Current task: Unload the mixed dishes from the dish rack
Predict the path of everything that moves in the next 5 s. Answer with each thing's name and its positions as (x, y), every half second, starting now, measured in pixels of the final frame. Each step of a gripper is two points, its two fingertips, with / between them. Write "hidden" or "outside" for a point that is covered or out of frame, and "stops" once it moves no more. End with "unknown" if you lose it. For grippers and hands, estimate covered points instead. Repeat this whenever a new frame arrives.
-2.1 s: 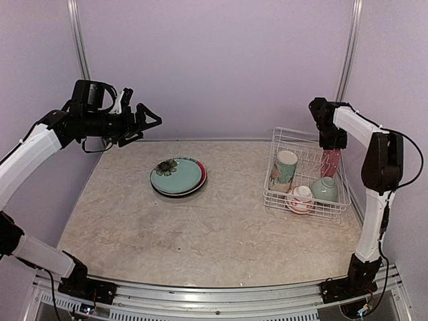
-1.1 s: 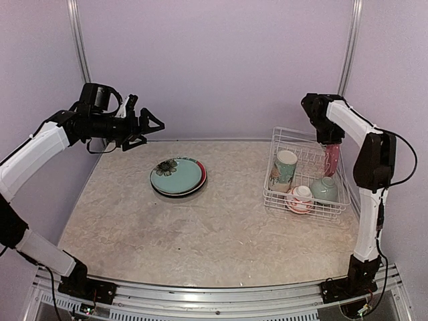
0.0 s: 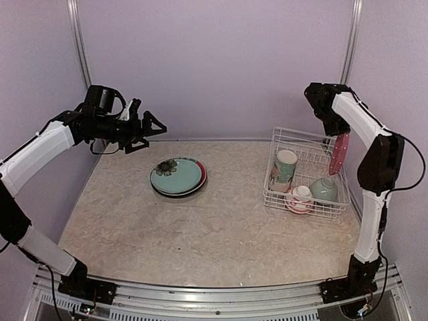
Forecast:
pink polka-dot plate: (339, 152) (330, 148) (318, 146) (322, 137) (321, 127) (293, 117) (252, 123) (215, 152) (202, 158) (196, 155) (192, 153)
robot's left gripper: (149, 143)/(165, 130) (150, 145)/(167, 131) (151, 146)/(168, 132) (152, 147)/(169, 133) (154, 149)/(170, 135) (155, 149)/(171, 134) (151, 145)/(164, 128) (163, 156)/(176, 142) (164, 164)/(178, 155) (166, 163)/(174, 154) (170, 157)/(172, 154)
robot's right gripper: (346, 131)/(348, 130) (343, 128)/(345, 128) (332, 126)/(333, 125) (339, 122)/(340, 122) (344, 119)/(344, 119) (318, 111)/(319, 112) (269, 116)/(270, 116) (239, 143)/(240, 143) (226, 149)/(226, 149) (220, 146)/(221, 146) (216, 148)/(216, 148)

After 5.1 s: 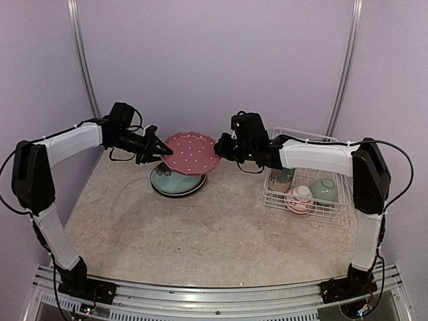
pink polka-dot plate: (191, 153) (178, 160) (168, 165) (171, 169) (173, 169) (173, 173) stops
robot's left gripper: (169, 157)/(171, 153) (157, 164)/(159, 160) (149, 170)/(151, 167) (152, 172)/(154, 169) (155, 172)/(159, 166) (149, 178)/(160, 165) (149, 178)/(162, 164) (142, 148)/(159, 132) (151, 146)/(170, 134) (154, 148)/(173, 137) (157, 151)/(177, 140)
robot's right gripper: (215, 147)/(216, 148) (211, 137)/(231, 145) (226, 130)/(250, 138) (234, 123)/(258, 131) (234, 123)/(257, 132) (233, 124)/(256, 132) (232, 125)/(256, 133) (251, 143)/(279, 148) (278, 149)/(304, 154) (274, 160)/(298, 165) (278, 161)/(297, 165)

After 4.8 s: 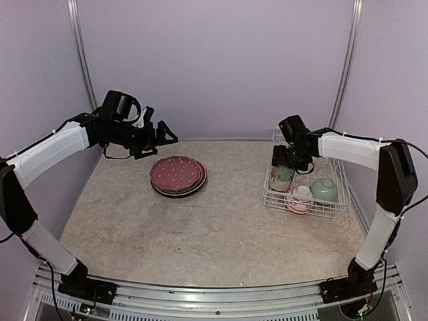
teal and cream patterned mug: (284, 171) (288, 170) (295, 165) (289, 156) (266, 146) (224, 160) (206, 153) (199, 155) (196, 155) (183, 154) (158, 158)
robot's left gripper: (157, 151)/(177, 140) (158, 152)/(178, 141) (161, 155)/(180, 144) (169, 161)/(186, 148) (181, 160)/(192, 143) (186, 165)/(193, 148) (188, 166)/(192, 152) (190, 159)/(191, 152) (189, 148)/(189, 146) (177, 146)/(177, 144) (149, 145)/(150, 143)
robot's right gripper: (276, 161)/(295, 164) (284, 156)/(304, 161) (297, 148)/(315, 157) (293, 140)/(308, 153) (273, 129)/(282, 145) (231, 145)/(237, 161) (210, 136)/(213, 153) (205, 140)/(207, 158) (203, 138)/(203, 156) (209, 139)/(209, 160) (214, 127)/(226, 145)

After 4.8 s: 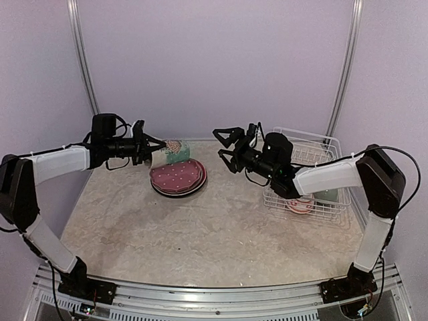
teal and cream patterned mug: (169, 153) (145, 165) (125, 175) (127, 175) (129, 174) stops
robot's left gripper: (164, 146)/(165, 144) (129, 151)/(131, 149) (132, 170)/(134, 169) (131, 171)/(137, 169) (128, 167)/(142, 158) (122, 154)/(142, 140) (137, 150)/(156, 136) (149, 153)/(170, 142) (152, 156)/(173, 145) (153, 158)/(174, 148) (156, 160)/(177, 150)
robot's right gripper: (214, 133)/(219, 152) (221, 128)/(240, 142) (233, 129)/(259, 138) (240, 130)/(268, 138) (252, 141)/(281, 146) (280, 172)/(308, 173) (297, 184)/(321, 188) (296, 186)/(317, 189) (295, 190)/(311, 193) (297, 188)/(308, 190) (302, 182)/(313, 185)

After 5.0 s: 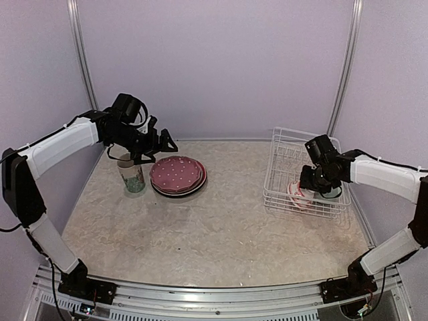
red and white patterned bowl: (301, 195) (294, 199) (294, 198) (294, 198) (295, 197) (296, 192) (297, 186) (295, 181) (290, 177) (285, 175) (305, 188)
robot's left gripper: (156, 160)/(177, 150) (158, 161)/(180, 152) (161, 163)/(183, 155) (162, 166)/(184, 158) (163, 166)/(185, 158) (164, 166)/(186, 158) (172, 166)/(192, 157) (213, 163)/(226, 146) (250, 165)/(261, 149) (255, 173)/(264, 158) (264, 174)/(271, 159)
robot's right gripper: (302, 182)/(313, 185) (301, 177)/(312, 181) (290, 188)/(308, 192) (292, 185)/(303, 188) (292, 184)/(303, 187) (296, 178)/(307, 181) (297, 176)/(308, 179) (295, 168)/(306, 173) (295, 162)/(304, 168) (289, 162)/(298, 167) (292, 158)/(293, 159)

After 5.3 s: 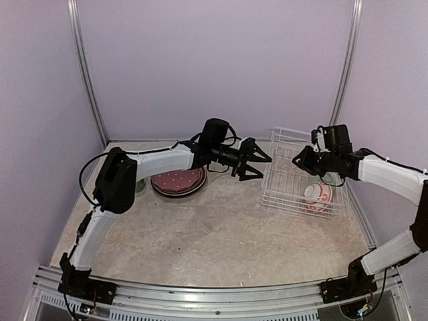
red and white patterned bowl: (318, 197) (297, 188) (293, 188) (289, 188) (291, 183) (285, 160) (238, 167) (213, 167) (205, 170) (202, 175) (193, 179)
robot's left gripper: (263, 176)/(271, 162) (245, 163)/(259, 150) (207, 162)/(227, 156) (192, 162)/(214, 160) (191, 163)/(213, 161) (190, 164)/(213, 161) (190, 169)/(212, 165) (190, 173)/(204, 172) (190, 172)/(191, 172) (187, 176)/(189, 176) (177, 181)/(178, 181)
robot's right gripper: (294, 160)/(298, 163) (301, 170)/(320, 175) (298, 179)/(316, 183) (299, 187)/(308, 190) (303, 186)/(305, 186) (301, 159)/(302, 159) (252, 166)/(253, 166) (224, 163)/(225, 163) (218, 168)/(220, 168) (207, 165)/(233, 165) (236, 147)/(266, 151)

